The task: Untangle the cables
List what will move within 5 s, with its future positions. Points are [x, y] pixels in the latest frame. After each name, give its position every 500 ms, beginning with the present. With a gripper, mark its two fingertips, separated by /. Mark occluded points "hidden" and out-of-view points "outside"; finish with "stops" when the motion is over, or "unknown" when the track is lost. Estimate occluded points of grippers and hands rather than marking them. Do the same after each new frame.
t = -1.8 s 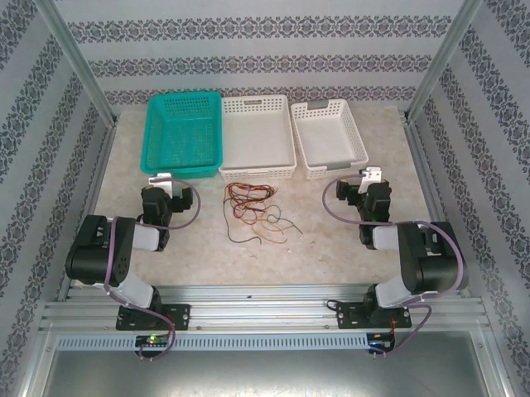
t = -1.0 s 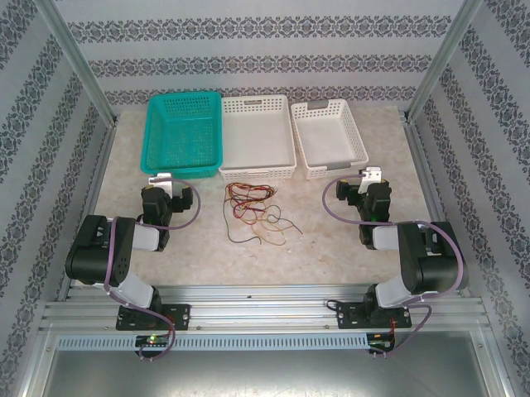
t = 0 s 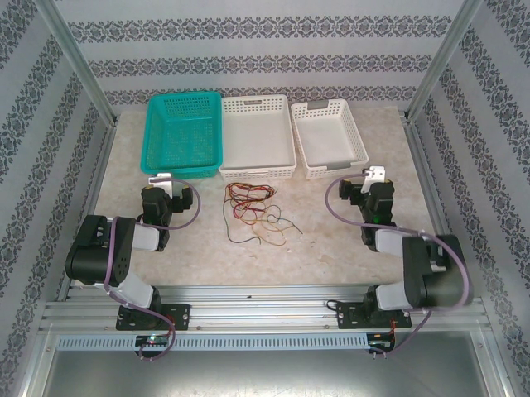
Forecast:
robot's left gripper: [156, 187]/[184, 186] [156, 186]/[184, 186] [157, 186]/[185, 186] [154, 183]/[183, 182] [153, 172]/[181, 165] [169, 201]/[192, 191] [167, 215]/[194, 206] [166, 218]/[194, 211] [166, 217]/[194, 211] [169, 219]/[198, 216] [168, 220]/[198, 217]
robot's right gripper: [348, 178]/[377, 179] [347, 166]/[376, 169] [334, 175]/[357, 179] [311, 197]/[338, 196] [302, 207]/[331, 202] [291, 222]/[319, 216] [284, 220]/[312, 217] [265, 209]/[290, 208] [258, 204]/[279, 206] [258, 194]/[276, 197] [258, 197]/[275, 200]

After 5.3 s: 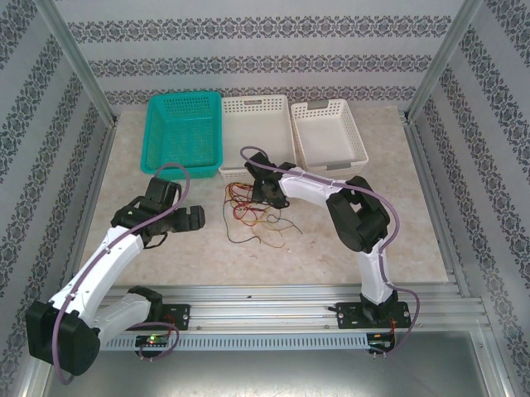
tangled bundle of coloured cables: [253, 208] [253, 213] [258, 219] [259, 222] [258, 227] [255, 227] [257, 225] [253, 218] stops
short red cable: [247, 197] [243, 203] [244, 212] [244, 215] [243, 222] [241, 222] [243, 222] [241, 215] stops
robot's left gripper: [168, 220]/[198, 217] [169, 221]/[199, 218] [181, 225]/[208, 220] [208, 237]/[234, 232] [208, 228]/[235, 223] [217, 219]/[235, 218] [225, 212]/[226, 212] [224, 215]/[225, 215] [231, 213]/[232, 213] [237, 217]/[238, 217] [229, 221]/[230, 221]
robot's right gripper: [259, 198]/[272, 200] [266, 200]/[268, 200] [270, 200]/[270, 200] [266, 202]/[266, 202] [262, 209]/[262, 209] [258, 211]/[258, 211] [266, 212]/[266, 212] [272, 206]/[287, 200] [259, 213]/[279, 207] [260, 201]/[282, 199] [284, 194]/[308, 194]

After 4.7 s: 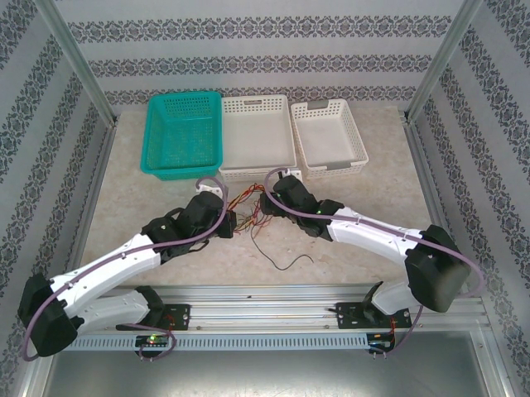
tangled bundle of coloured cables: [254, 213] [257, 219] [260, 222] [263, 223] [262, 223] [262, 223] [265, 223] [266, 225] [262, 227] [261, 224] [260, 219]
short red cable: [240, 212] [242, 217] [244, 222] [247, 224] [247, 228] [246, 232] [245, 232] [246, 231] [246, 229] [245, 226] [243, 219]
robot's left gripper: [233, 217]/[234, 217] [227, 222]/[228, 222] [236, 225]/[237, 225] [244, 227]/[245, 228] [241, 231]/[241, 231] [237, 237]/[237, 237] [238, 236]/[239, 237] [237, 236]/[238, 236] [238, 230]/[239, 230] [237, 228]/[238, 228] [237, 222]/[238, 222]
robot's right gripper: [267, 197]/[290, 196] [291, 190]/[315, 190] [272, 213]/[294, 208] [267, 216]/[288, 211] [271, 210]/[293, 207] [289, 201]/[311, 199] [295, 202]/[316, 201] [300, 209]/[321, 206] [299, 218]/[319, 214] [295, 224]/[313, 219] [289, 229]/[304, 224]

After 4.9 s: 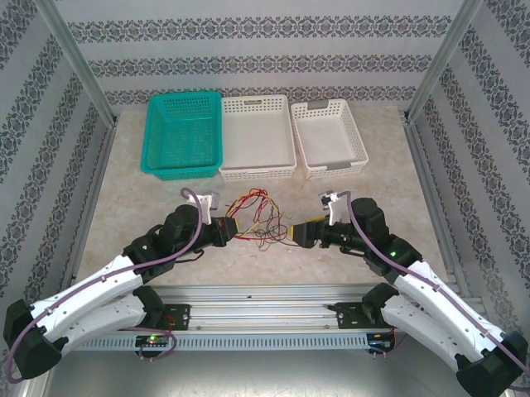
tangled bundle of coloured cables: [260, 219] [259, 217] [261, 218] [263, 221] [267, 222] [275, 218] [282, 211] [282, 209] [279, 212] [280, 216] [283, 225]
short red cable: [243, 219] [243, 217] [245, 218] [249, 222] [253, 223] [259, 222] [268, 217] [267, 215] [262, 220] [258, 228] [254, 233]
robot's left gripper: [237, 223]/[238, 223] [237, 220]/[238, 219] [240, 220]/[240, 220] [244, 225]/[244, 225] [252, 226]/[253, 226] [249, 223]/[250, 223] [248, 231]/[257, 235] [245, 242]/[257, 249] [255, 238]/[263, 243] [258, 240]/[258, 240] [249, 244]/[249, 244]
robot's right gripper: [290, 229]/[305, 223] [283, 228]/[296, 224] [273, 225]/[288, 219] [261, 211]/[279, 206] [259, 203]/[278, 199] [288, 193]/[294, 191] [306, 188]/[307, 188] [297, 189]/[299, 189] [287, 194]/[288, 194] [295, 199]/[296, 199] [295, 206]/[304, 207]

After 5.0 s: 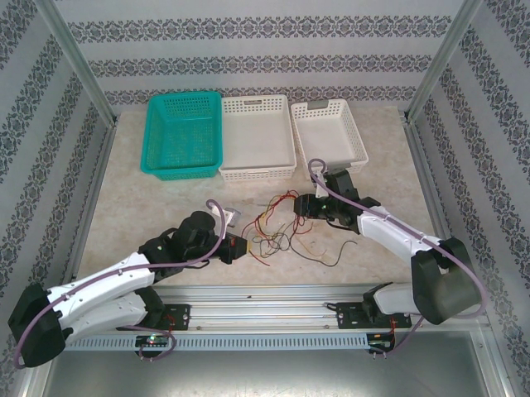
tangled bundle of coloured cables: [283, 225] [279, 227] [274, 230] [269, 232] [267, 232] [273, 227] [272, 223] [274, 222] [288, 219] [295, 216] [294, 216]
short red cable: [254, 233] [253, 233] [252, 233] [251, 232] [251, 232] [242, 221] [227, 202] [213, 180] [179, 167] [168, 156] [180, 144]
robot's left gripper: [250, 244]/[250, 244] [249, 237]/[249, 237] [251, 239]/[252, 239] [253, 236]/[253, 236] [255, 236]/[255, 236] [236, 225]/[236, 225] [213, 203]/[213, 203] [192, 188]/[192, 188] [164, 162]/[164, 162] [161, 139]/[161, 139] [158, 96]/[158, 96]
robot's right gripper: [295, 206]/[304, 207] [284, 213]/[298, 212] [268, 226]/[281, 221] [264, 228]/[276, 221] [263, 220]/[266, 218] [280, 210]/[280, 210] [311, 202]/[311, 202] [328, 205]/[328, 205] [348, 210]/[348, 210] [351, 212]/[351, 212] [347, 207]/[347, 207]

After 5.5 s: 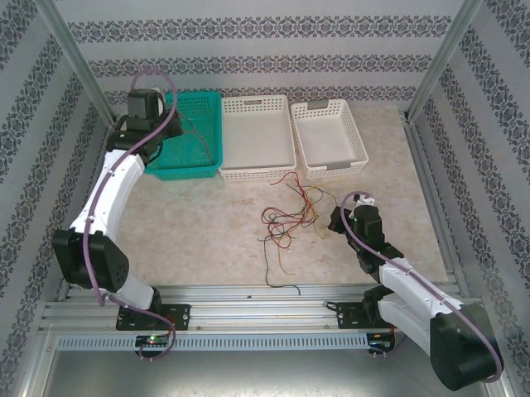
tangled bundle of coloured cables: [292, 216] [290, 216] [287, 215] [284, 215] [283, 215] [282, 215] [282, 215] [282, 215] [280, 216] [279, 218] [260, 192]
short red cable: [192, 131] [187, 150] [189, 144] [186, 145] [186, 145] [186, 145] [186, 145] [186, 145] [186, 145] [186, 145] hidden
robot's left gripper: [171, 119]/[171, 119] [169, 148]/[183, 145] [174, 160]/[192, 153] [232, 193]/[252, 189] [246, 186]/[266, 185] [257, 192]/[270, 194] [260, 192]/[266, 193] [256, 192]/[268, 194] [258, 192]/[269, 194] [261, 188]/[261, 188] [243, 153]/[243, 153]
robot's right gripper: [336, 209]/[336, 209] [332, 207]/[332, 207] [327, 206]/[327, 206] [318, 206]/[318, 206] [308, 210]/[308, 210] [305, 210]/[305, 210] [303, 210]/[303, 210] [301, 211]/[301, 211] [298, 212]/[298, 212] [299, 210]/[299, 210] [310, 208]/[310, 208]

